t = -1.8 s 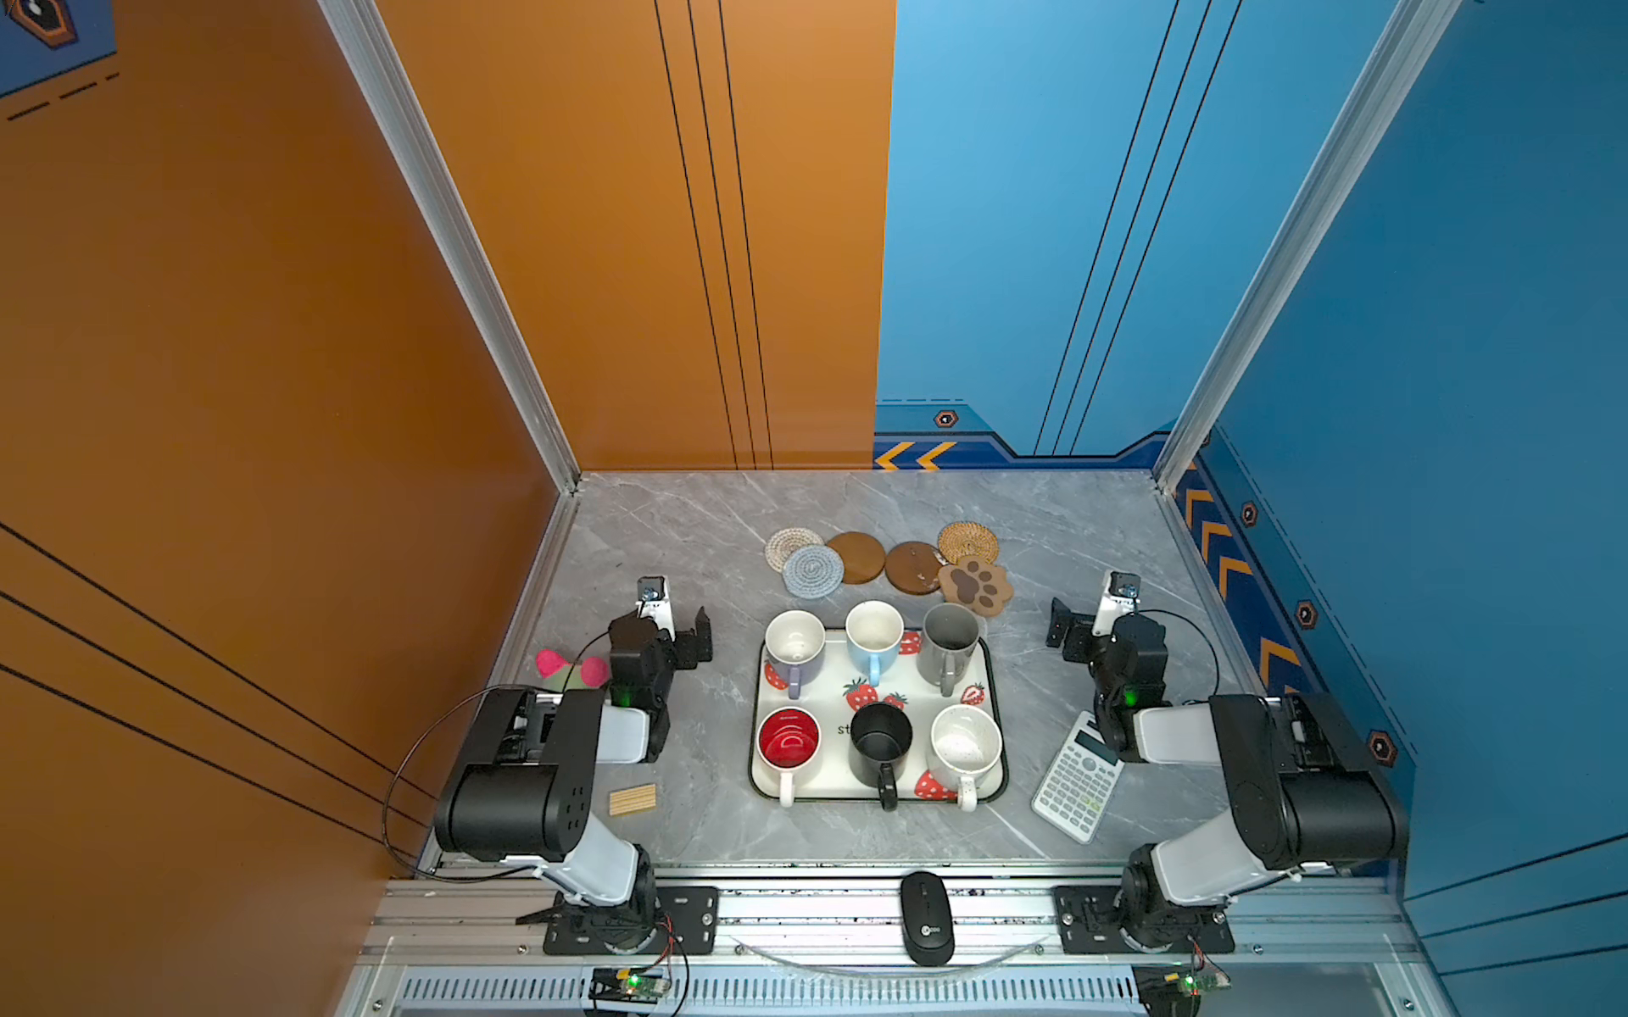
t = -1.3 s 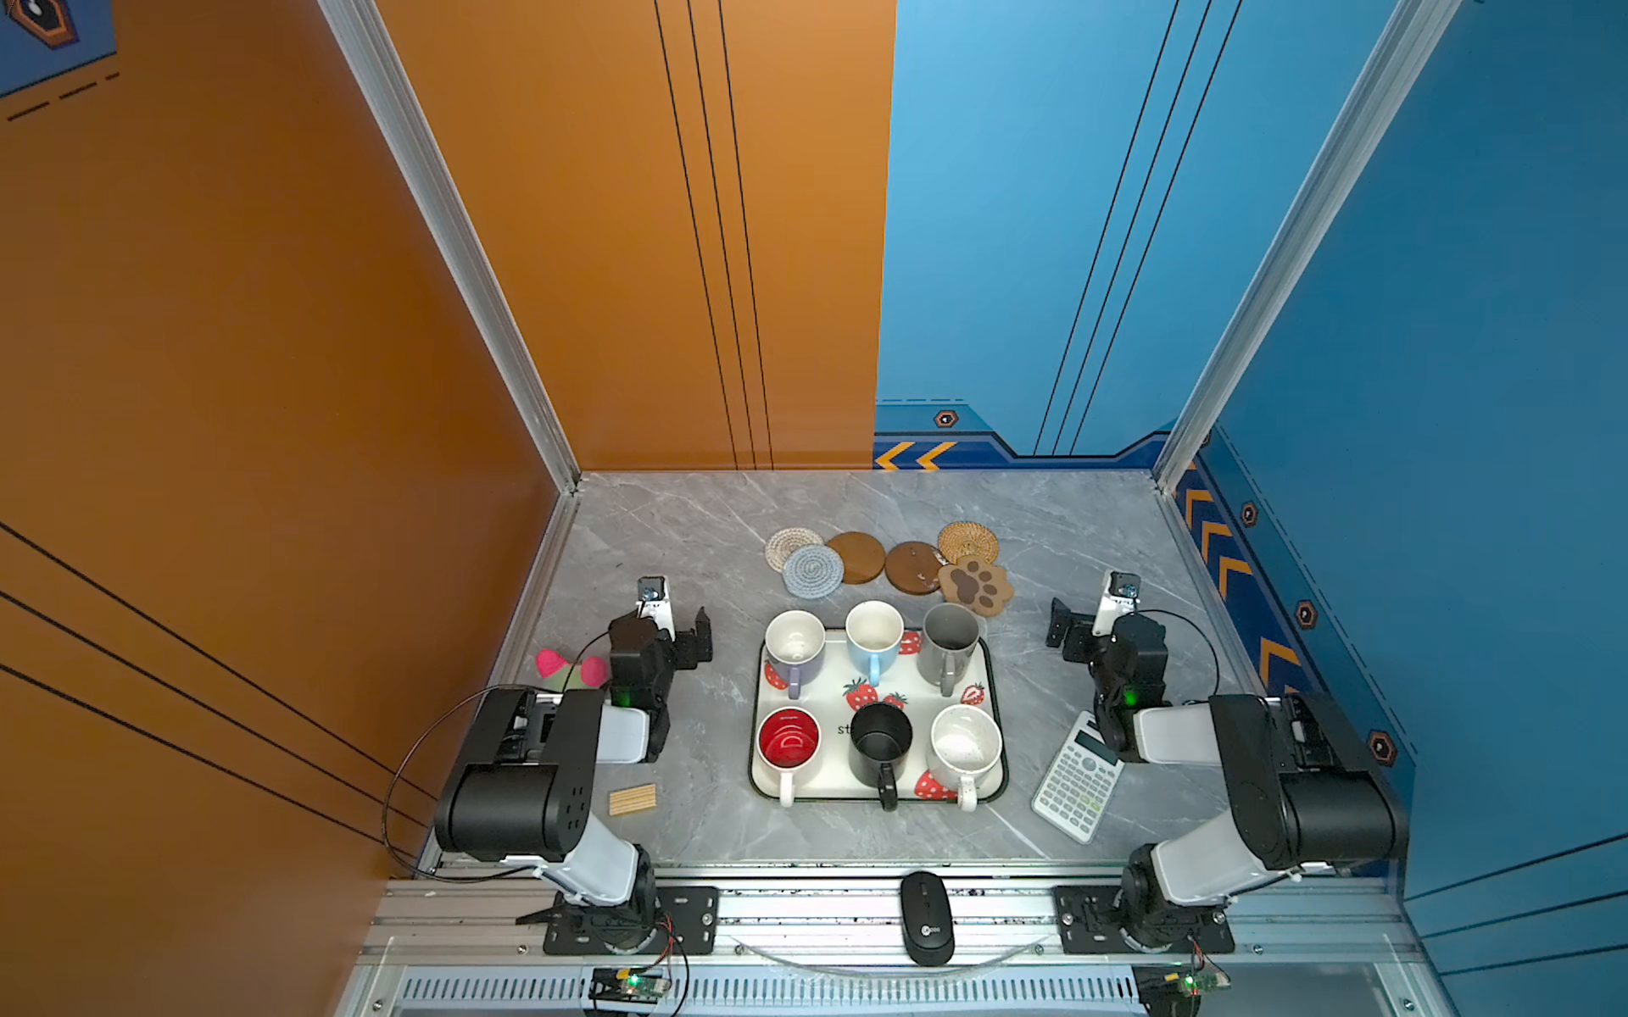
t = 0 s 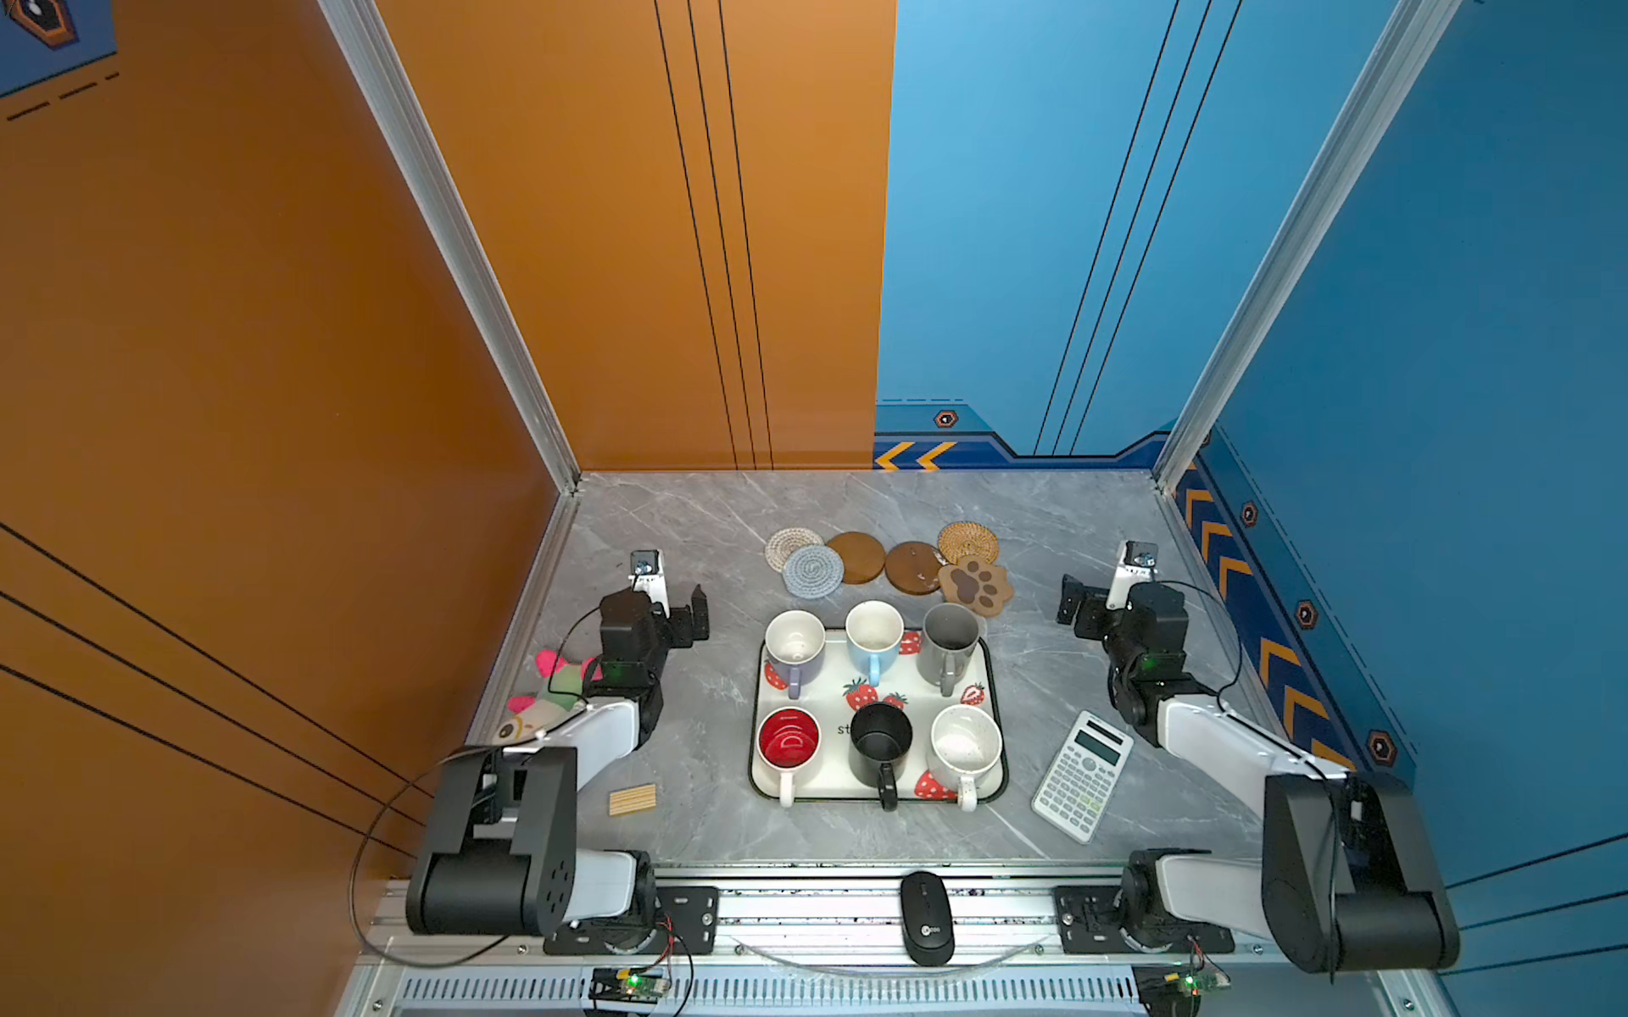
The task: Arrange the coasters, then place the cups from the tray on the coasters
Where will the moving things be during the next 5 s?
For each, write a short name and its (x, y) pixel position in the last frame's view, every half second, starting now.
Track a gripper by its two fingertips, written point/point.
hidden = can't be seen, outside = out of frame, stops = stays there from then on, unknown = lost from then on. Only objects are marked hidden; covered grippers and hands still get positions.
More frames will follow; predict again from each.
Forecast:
paw-shaped cork coaster: (974, 587) (974, 587) (974, 587) (974, 587) (974, 587) (983, 590) (991, 592) (996, 593) (1007, 594) (1018, 595) (1038, 595)
robot's left gripper: (635, 590)/(698, 589) (650, 538)/(710, 533) (697, 558)/(751, 557) stops
robot's right gripper: (1068, 579)/(1133, 587) (1012, 542)/(1074, 544) (946, 554)/(997, 551) (928, 580)/(978, 577) (931, 579)/(980, 576) (963, 581)/(1012, 582) (1000, 582)/(1038, 585) (960, 570)/(962, 570) (954, 589)/(955, 589) (978, 586)/(980, 586) (1009, 570)/(1011, 571)

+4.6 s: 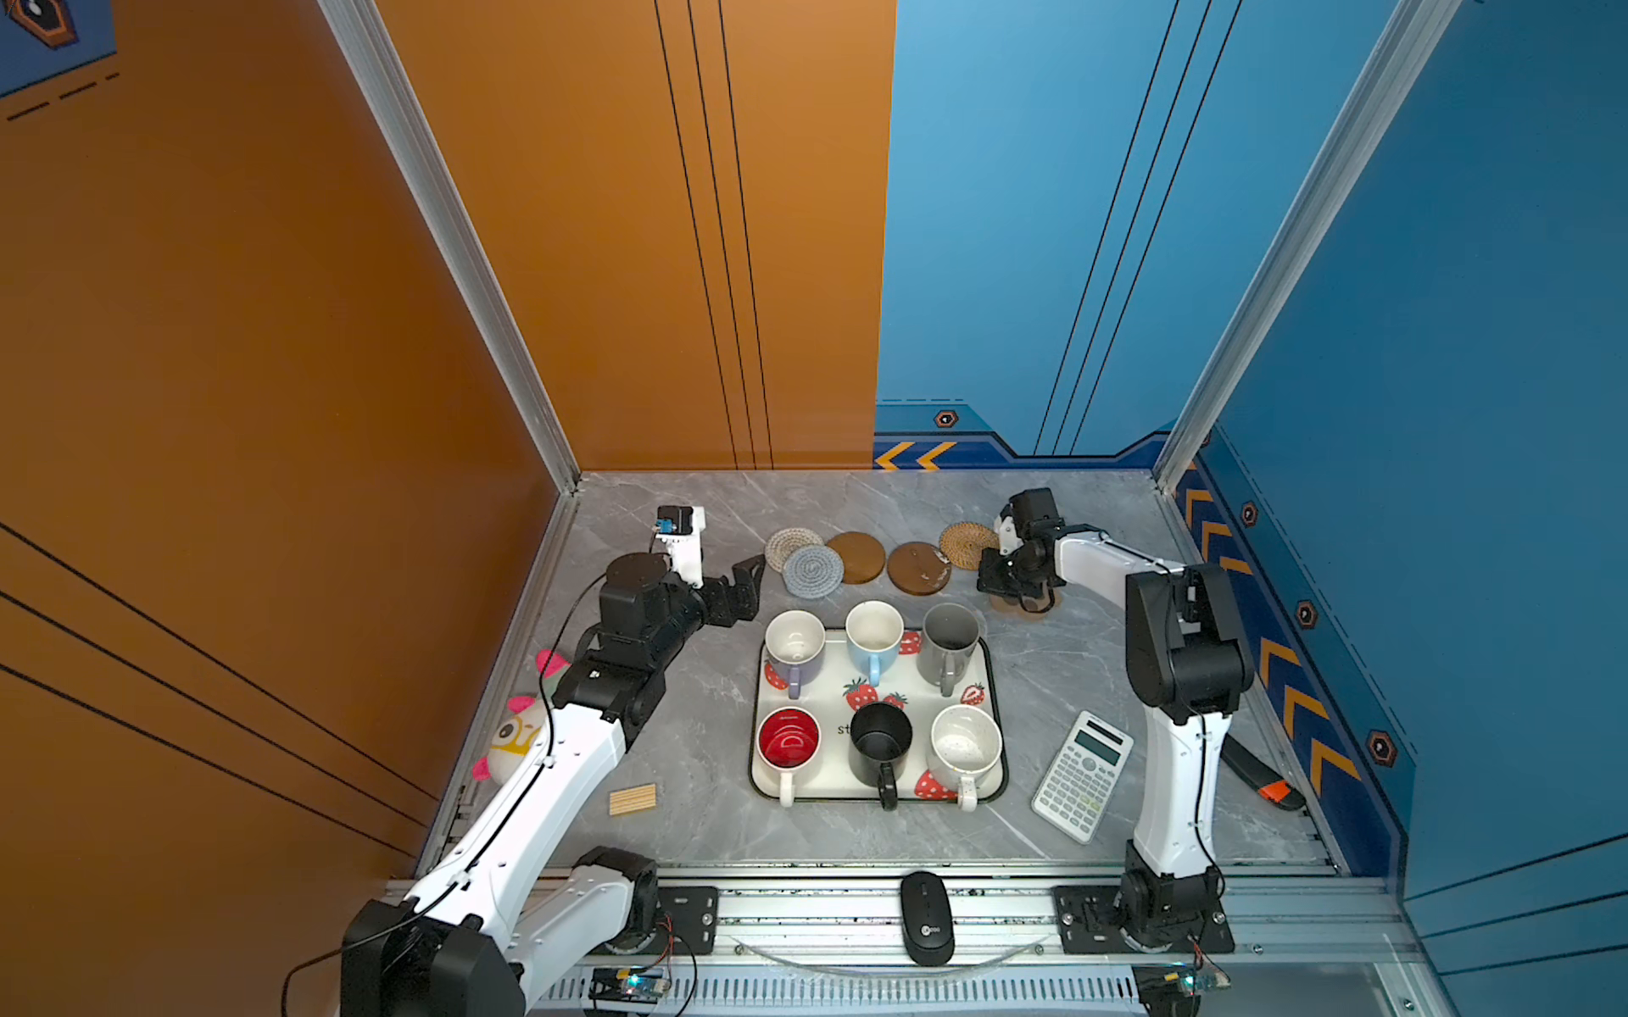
paw-shaped cork coaster: (1020, 595) (1043, 595) (1043, 595) (1041, 593) (1040, 592) (1033, 580) (1028, 562) (1030, 562) (1033, 562) stops
robot's right gripper: (984, 585)/(985, 585) (1014, 554)/(1016, 554) (1057, 602)/(1058, 602) (1057, 623)/(1059, 623) (1053, 629)/(1055, 630) (1052, 610)/(1054, 610) (1052, 591)/(1054, 592) (1008, 547)/(1010, 548) (976, 547)/(977, 547) (975, 552)/(976, 553) (987, 567)/(989, 567)

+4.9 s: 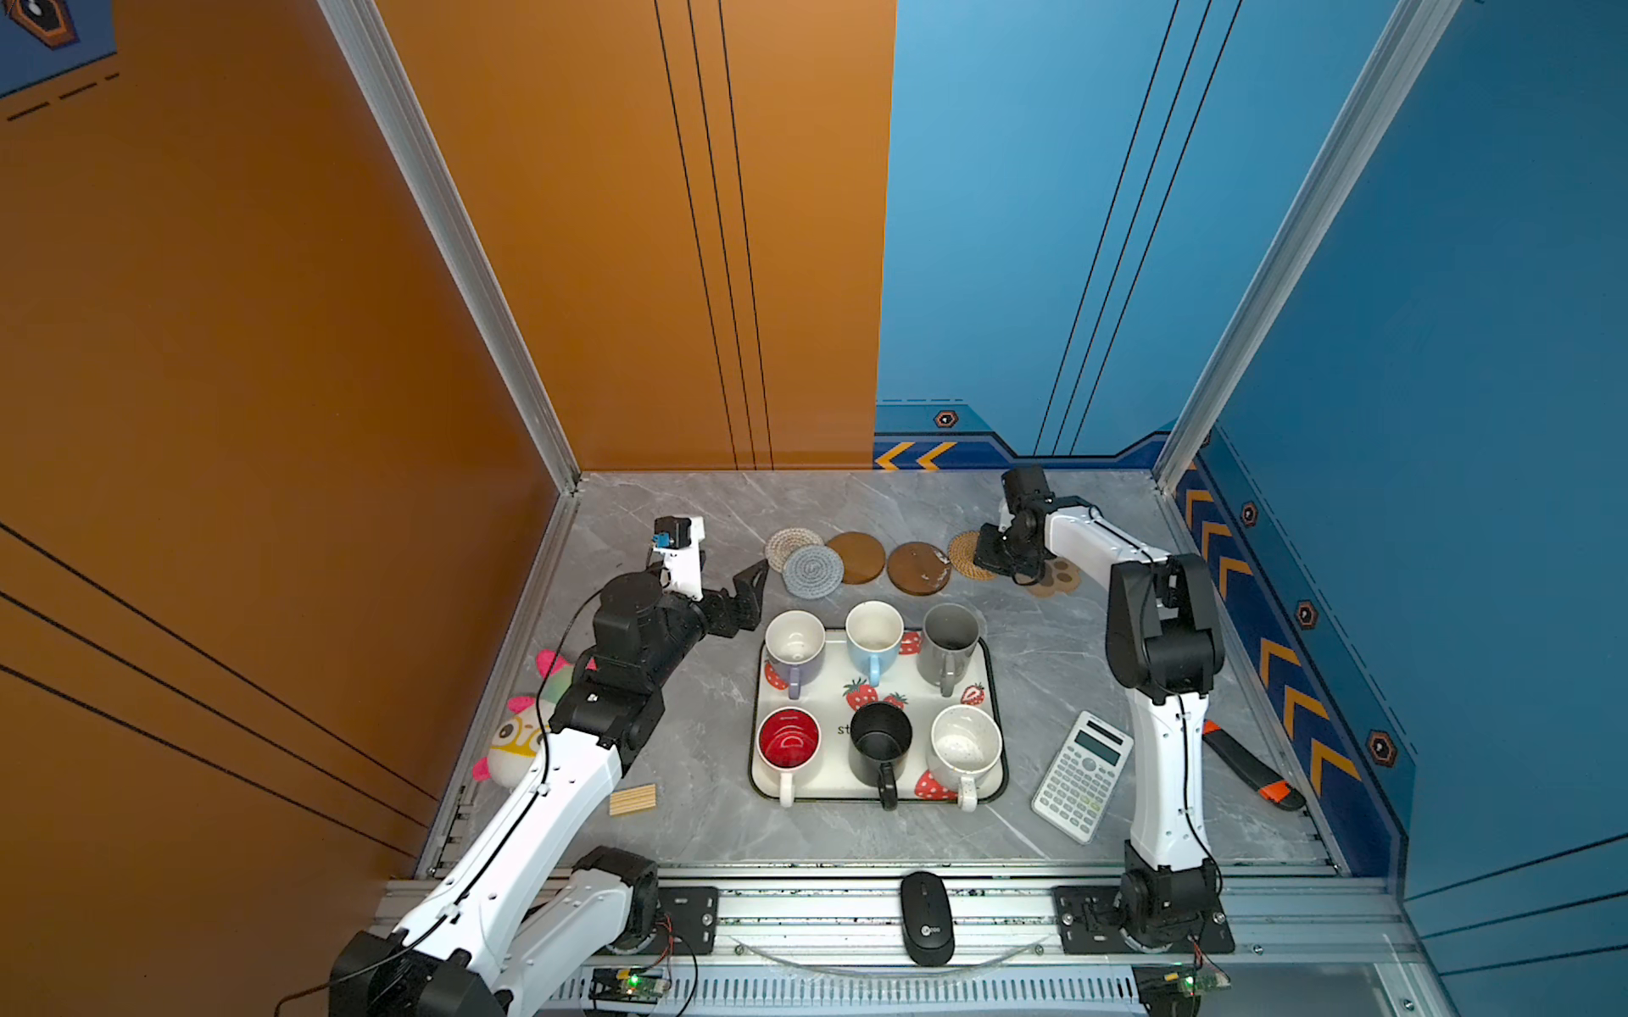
robot's left gripper: (708, 556)/(766, 565) (707, 558)/(766, 568) (707, 558)/(766, 568) (708, 561)/(766, 571) (721, 546)/(777, 552) (790, 516)/(841, 527) (805, 541)/(846, 557) (816, 562)/(849, 577) (818, 568)/(842, 580) stops
robot's right gripper: (985, 565)/(987, 565) (991, 573)/(993, 574) (998, 574)/(999, 574) (1046, 537)/(1048, 538) (1055, 568)/(1063, 571) (1011, 554)/(1034, 564) (1004, 575)/(1029, 587) stops

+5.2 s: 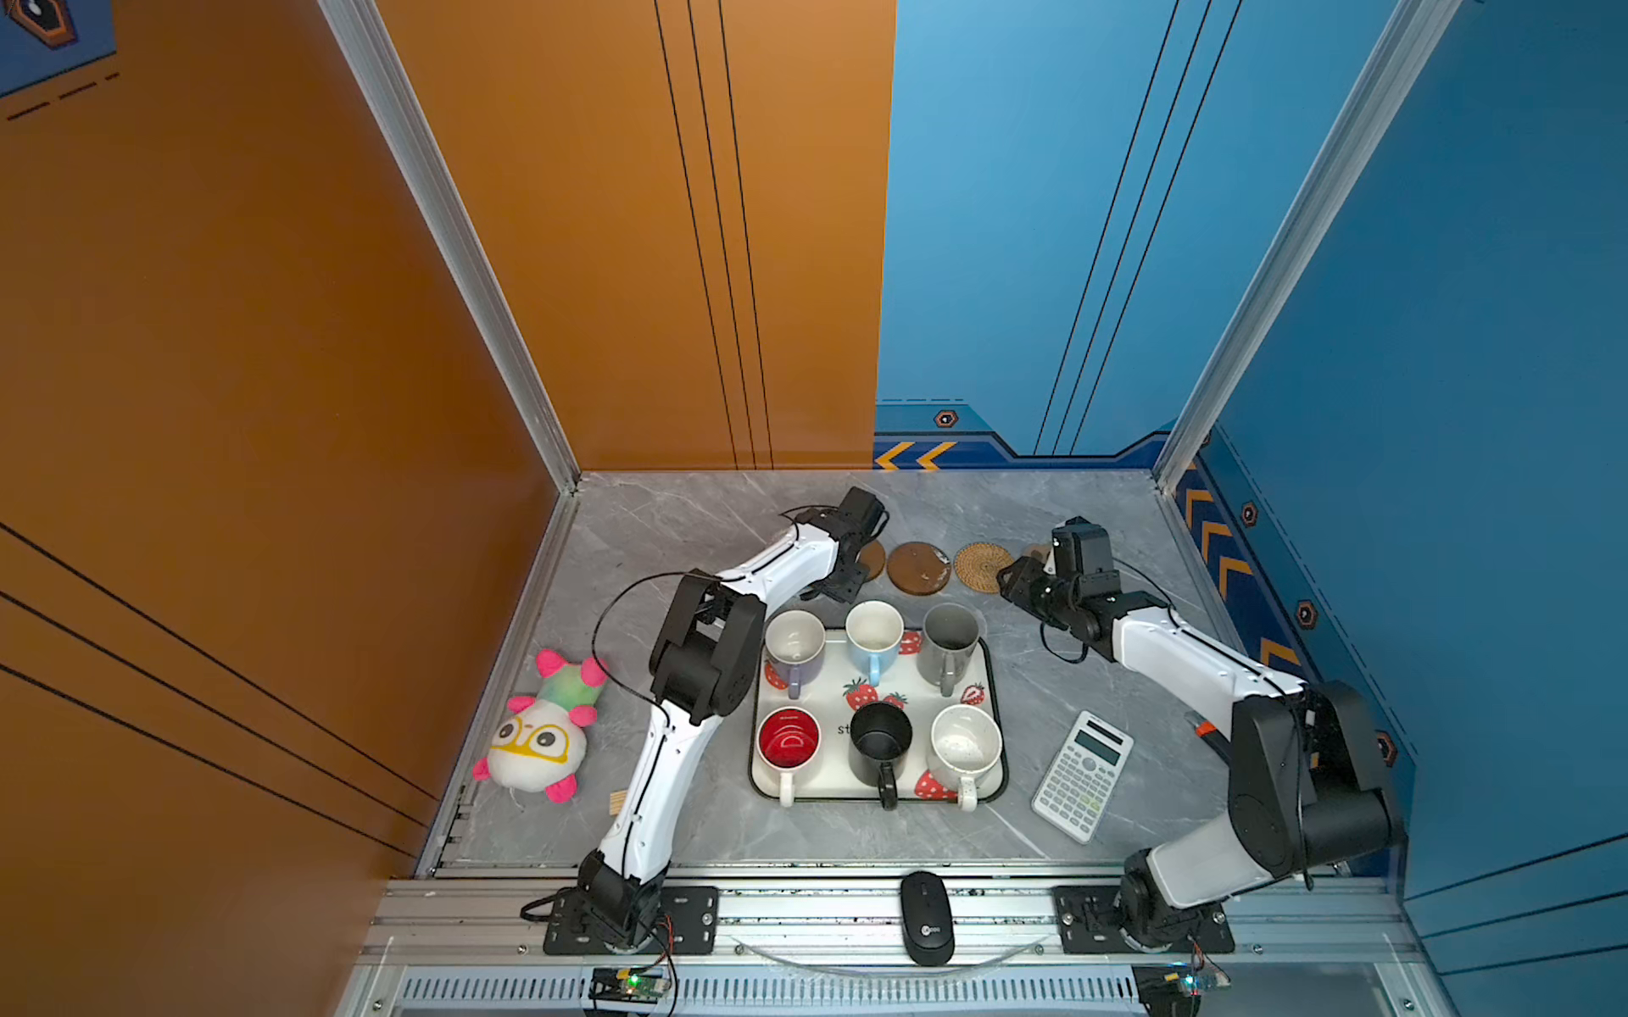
light blue woven coaster: (811, 572) (811, 572) (808, 570) (789, 566) (759, 559) (735, 554) (731, 554) stops
robot's left gripper: (823, 580)/(839, 589) (829, 583)/(830, 584) (820, 567)/(821, 567) (779, 575)/(780, 575) (746, 560)/(747, 560) (747, 556)/(748, 557) (736, 552)/(757, 560) (768, 536)/(779, 540) (808, 548)/(810, 548) (798, 553)/(799, 553) (786, 555)/(787, 555)

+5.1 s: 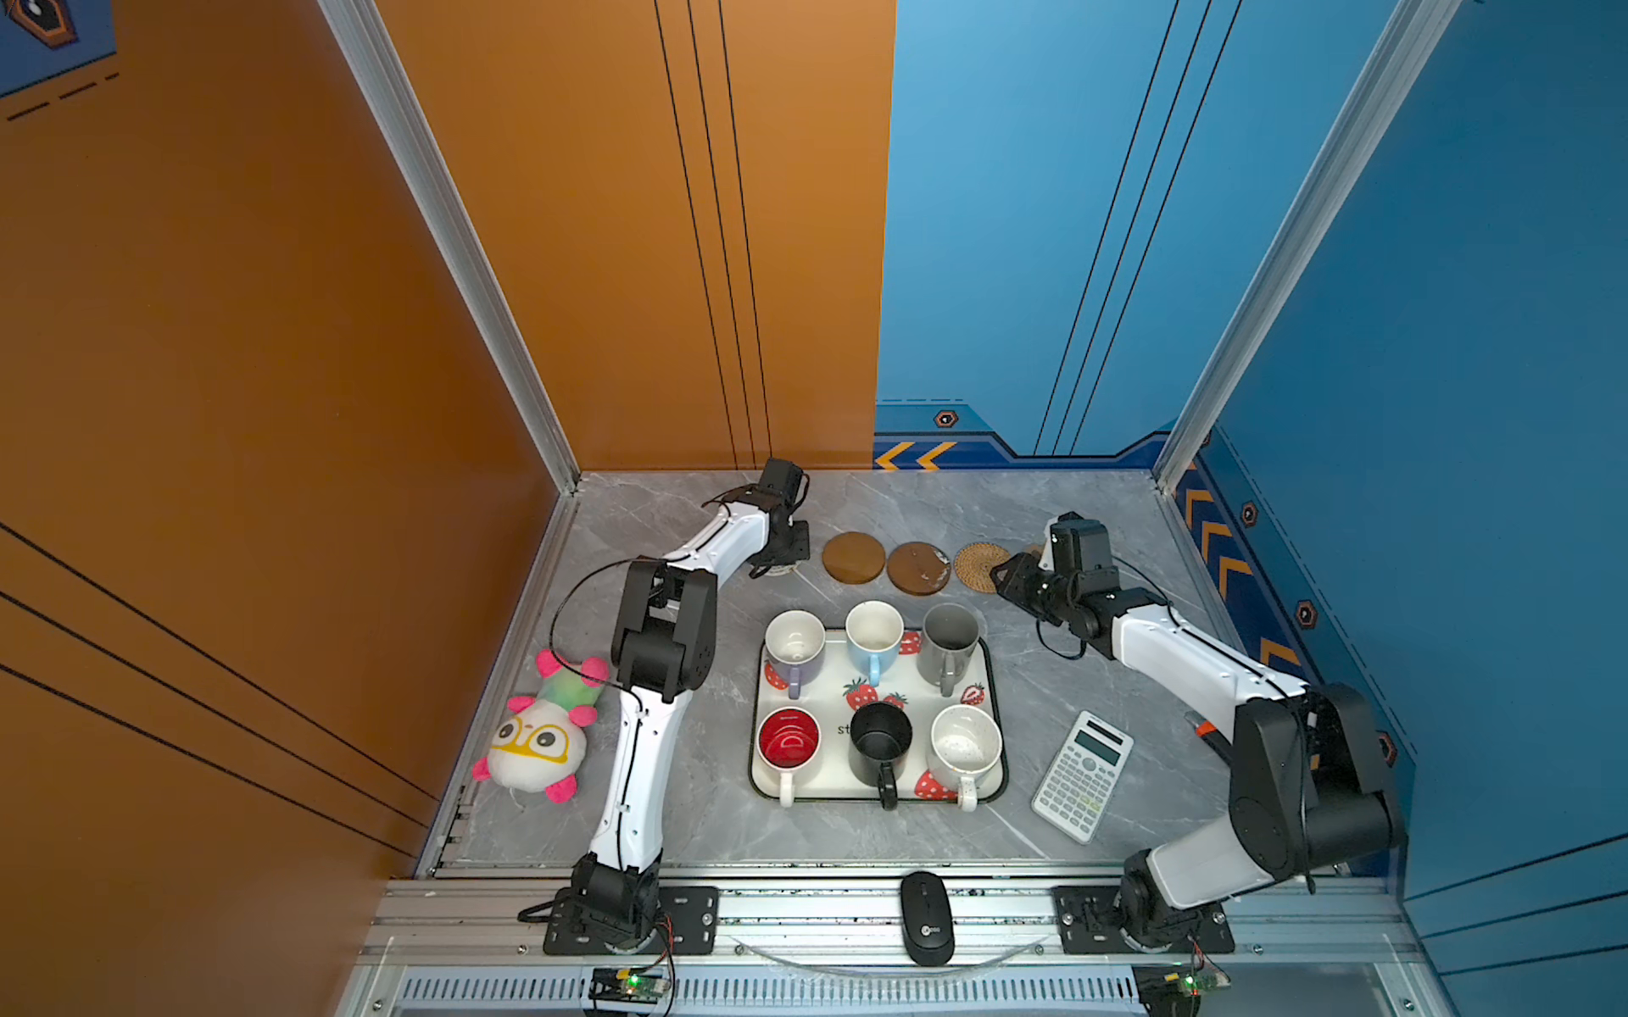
robot's left gripper: (785, 554)/(788, 554) (801, 525)/(807, 525) (846, 556)/(847, 556) (853, 561)/(854, 561) (852, 565)/(853, 565) (853, 569)/(854, 569) (854, 569)/(855, 569) (862, 578)/(863, 578) (860, 590)/(861, 590) (852, 594)/(853, 594) (841, 582)/(842, 582)
robot's right gripper: (994, 572)/(1013, 584) (978, 548)/(979, 548) (953, 584)/(954, 584) (939, 600)/(940, 601) (930, 600)/(931, 600) (923, 588)/(924, 589) (923, 580)/(924, 581) (932, 546)/(934, 547) (939, 556)/(940, 557) stops

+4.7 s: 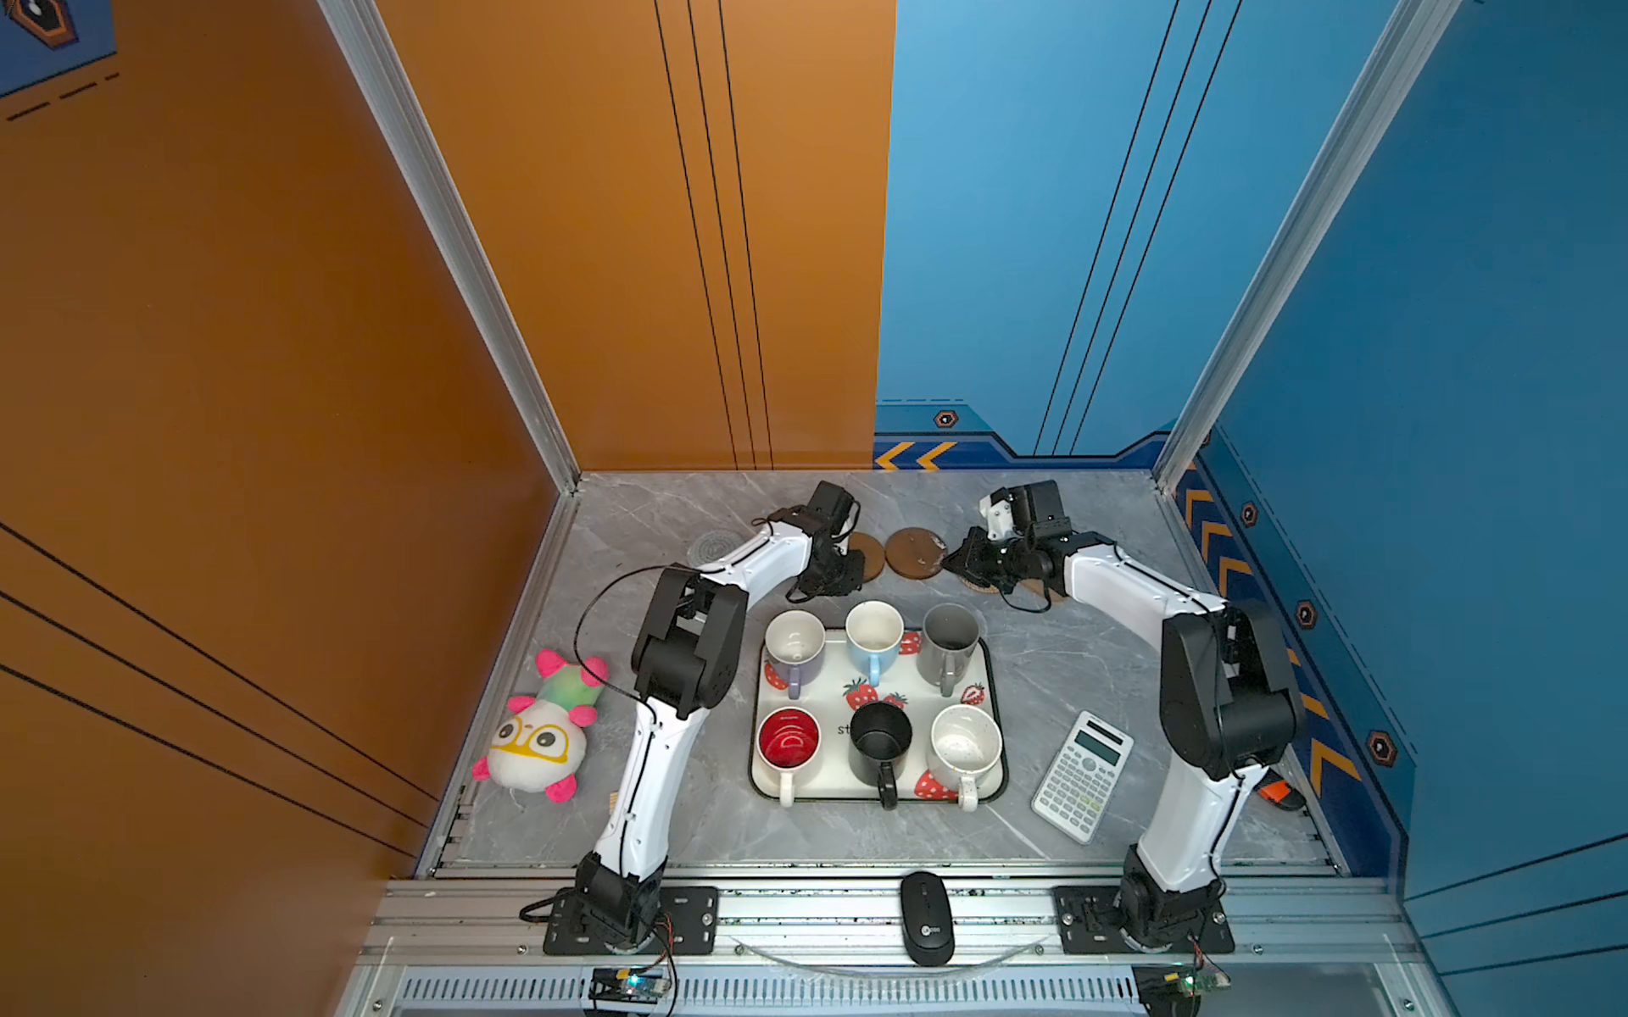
robot's left gripper: (849, 588)/(849, 588) (841, 578)/(842, 578) (840, 549)/(841, 549) (829, 511)/(831, 511) (827, 541)/(834, 542) (817, 535)/(826, 537) (813, 536)/(822, 537) (813, 535)/(821, 537) stops
robot's right gripper: (945, 563)/(946, 564) (948, 565)/(950, 566) (968, 539)/(969, 540) (1010, 560)/(1028, 565) (1073, 613)/(1076, 614) (1068, 599)/(1069, 600) (1062, 599)/(1063, 600) (1060, 593)/(1062, 594) (1060, 584)/(1061, 585) (1066, 531)/(1068, 532) (1033, 529)/(1034, 529)

